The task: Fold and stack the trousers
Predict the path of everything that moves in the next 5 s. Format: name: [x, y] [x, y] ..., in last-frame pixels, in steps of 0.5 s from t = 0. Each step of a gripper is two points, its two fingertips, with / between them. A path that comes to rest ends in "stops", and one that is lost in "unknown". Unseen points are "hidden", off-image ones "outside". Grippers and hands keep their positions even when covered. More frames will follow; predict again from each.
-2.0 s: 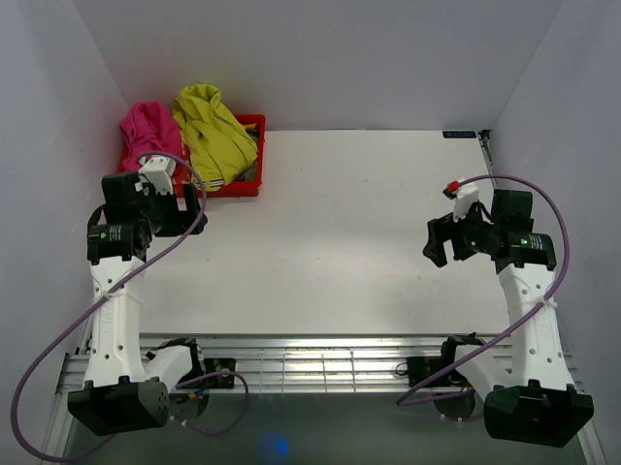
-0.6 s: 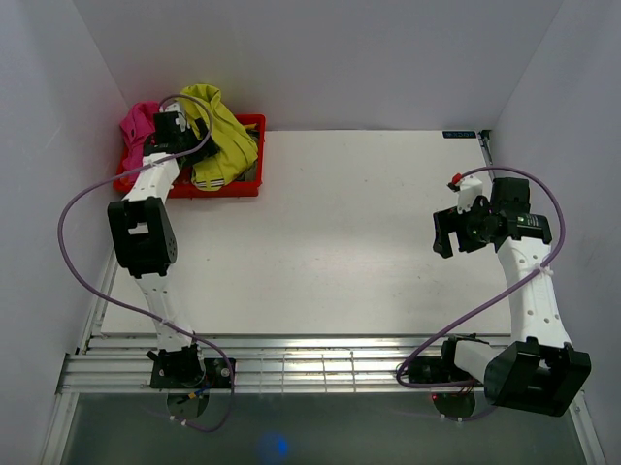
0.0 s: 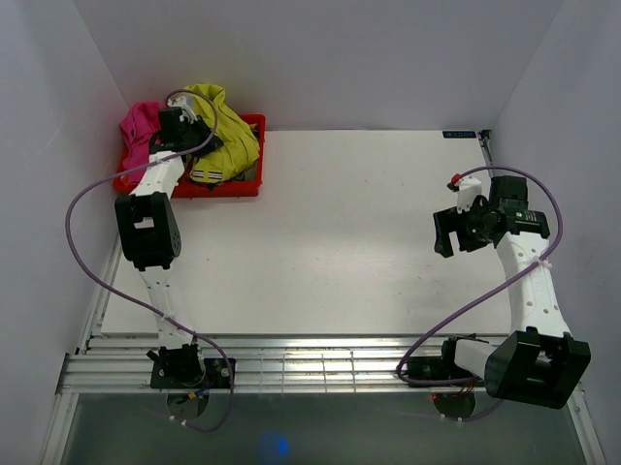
yellow-green trousers: [219, 137] [225, 122] [293, 161] [314, 261] [314, 257] [314, 257] [314, 258] [312, 260] [311, 260] [318, 251] [345, 229]
robot's left gripper: [219, 144]/[223, 143] [224, 116]/[224, 116] [271, 106]/[272, 106] [317, 219]/[319, 221] [258, 185]/[274, 197] [243, 232]/[261, 240] [248, 224]/[266, 231] [259, 235]/[277, 242] [267, 249]/[278, 253] [256, 244]/[256, 244] [196, 225]/[196, 225]
robot's right gripper: [436, 248]/[465, 239] [435, 245]/[463, 235] [437, 236]/[466, 225] [431, 234]/[458, 222] [406, 238]/[427, 224] [349, 279]/[366, 273] [331, 273]/[348, 277] [327, 275]/[340, 279] [316, 275]/[329, 279] [352, 254]/[352, 254] [452, 240]/[452, 240]

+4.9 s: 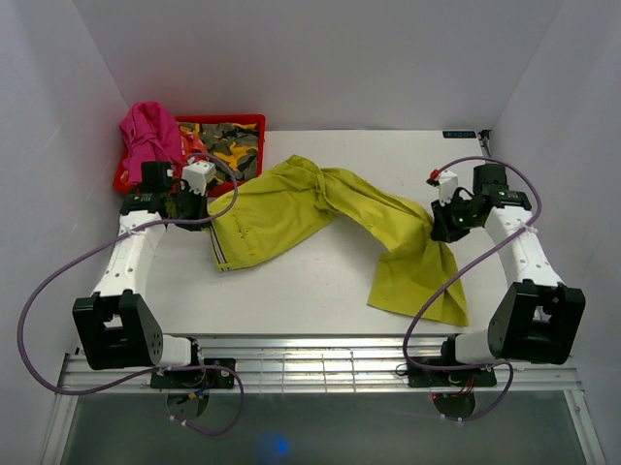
yellow-green trousers: [347, 225] [328, 254] [334, 256] [335, 256] [335, 256] [335, 254] [337, 252] [340, 251] [345, 249] stops
robot's left gripper: [209, 222]/[209, 222] [162, 242]/[162, 242] [168, 239]/[169, 239] [153, 225]/[170, 234] [182, 278]/[193, 291] [189, 285]/[195, 295] [183, 263]/[183, 263] [178, 240]/[178, 240] [196, 258]/[202, 266] [202, 254]/[210, 263] [208, 271]/[215, 282]
robot's right gripper: [433, 237]/[433, 237] [486, 260]/[486, 260] [452, 248]/[466, 237] [472, 249]/[492, 228] [462, 319]/[478, 300] [468, 316]/[479, 305] [491, 282]/[491, 282] [514, 257]/[514, 257] [503, 237]/[503, 237] [501, 248]/[504, 246] [504, 255]/[507, 252]

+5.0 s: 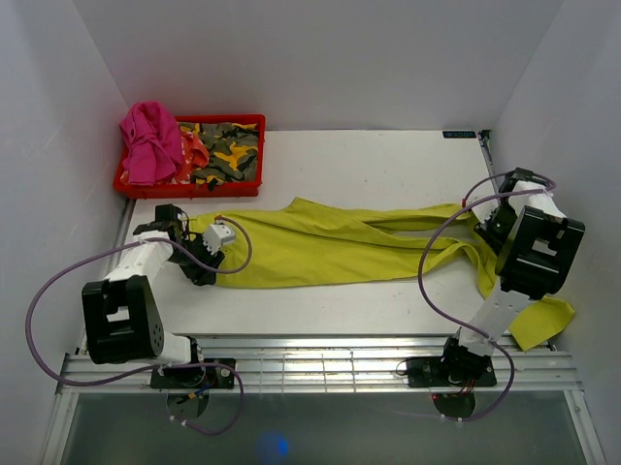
yellow-green trousers: [345, 252] [345, 252] [345, 252] [345, 252] [342, 249] [348, 249] [349, 250] [339, 260] [323, 226] [313, 213] [309, 216]
robot's left gripper: [208, 271]/[215, 281] [210, 272]/[218, 282] [210, 271]/[218, 281] [207, 270]/[219, 286] [207, 268]/[215, 281] [202, 268]/[202, 268] [179, 234]/[179, 234] [168, 234]/[168, 234] [162, 213]/[162, 213] [143, 188]/[171, 189] [175, 265]/[198, 275]
robot's right gripper: [502, 260]/[509, 254] [505, 263]/[528, 243] [493, 324]/[516, 311] [508, 316]/[510, 315] [505, 311]/[505, 311] [529, 285]/[529, 284] [571, 276]/[571, 276] [556, 244]/[556, 244] [510, 157]/[510, 157] [459, 167]/[484, 152] [482, 255]/[505, 242]

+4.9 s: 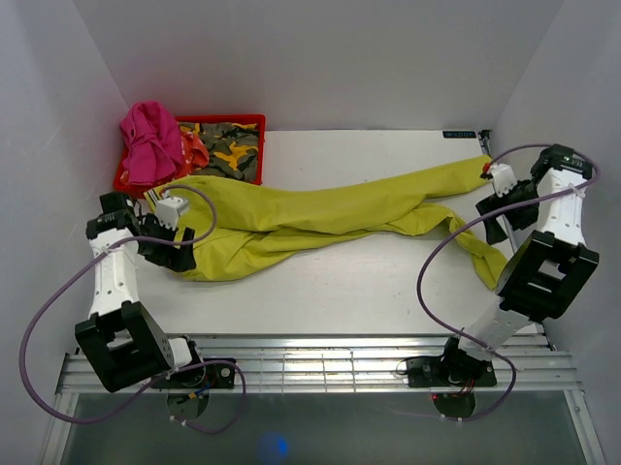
yellow-green trousers: [309, 216] [309, 216] [309, 216] [305, 229] [305, 232] [303, 229] [308, 239] [309, 250] [306, 256] [305, 259] [311, 262]
robot's left gripper: [170, 253]/[194, 264] [181, 271]/[204, 284] [198, 272]/[198, 272] [171, 252]/[171, 252] [175, 257]/[175, 257] [174, 254]/[174, 254] [142, 242]/[142, 242] [142, 246]/[142, 246] [129, 254]/[148, 265] [141, 277]/[158, 282] [153, 236]/[169, 242]
robot's right gripper: [488, 242]/[513, 227] [470, 280]/[493, 266] [492, 256]/[492, 256] [507, 264]/[530, 249] [471, 308]/[490, 289] [485, 292]/[485, 292] [546, 263]/[546, 263] [501, 265]/[501, 265] [490, 270]/[514, 258] [485, 286]/[498, 277] [481, 317]/[491, 309]

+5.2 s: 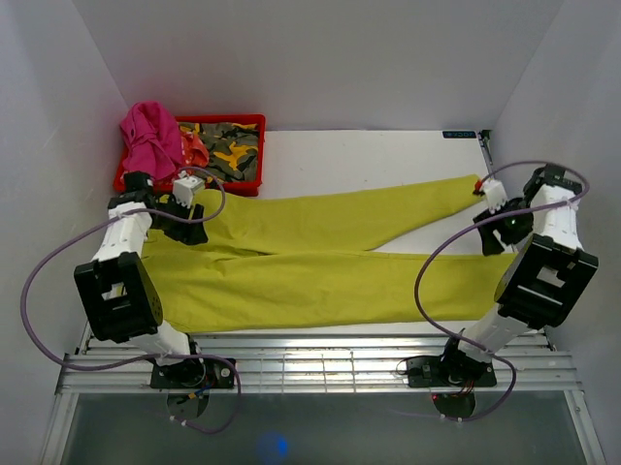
robot's right gripper: [483, 254]/[500, 242] [460, 205]/[482, 197] [461, 189]/[485, 185] [468, 192]/[469, 192] [507, 176]/[508, 176] [466, 192]/[467, 192] [437, 187]/[460, 184] [471, 205]/[471, 205] [464, 178]/[490, 178] [472, 209]/[496, 214] [449, 197]/[449, 197]

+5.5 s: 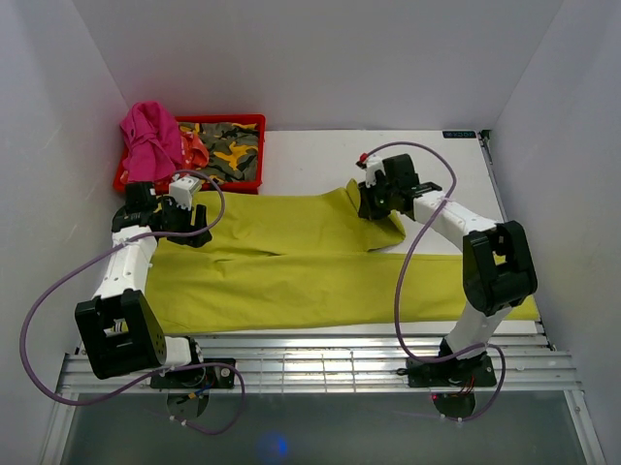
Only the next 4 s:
robot's left gripper: [192, 230]/[211, 237] [192, 231]/[211, 237] [194, 232]/[213, 239] [194, 236]/[213, 242] [194, 235]/[213, 241] [195, 236]/[214, 242] [197, 239]/[215, 246] stops
robot's right gripper: [359, 215]/[360, 214] [331, 208]/[346, 194] [349, 202]/[364, 187] [356, 204]/[356, 203] [406, 163]/[406, 163] [391, 175]/[408, 161] [348, 214]/[357, 196] [356, 210]/[357, 209] [395, 177]/[400, 171]

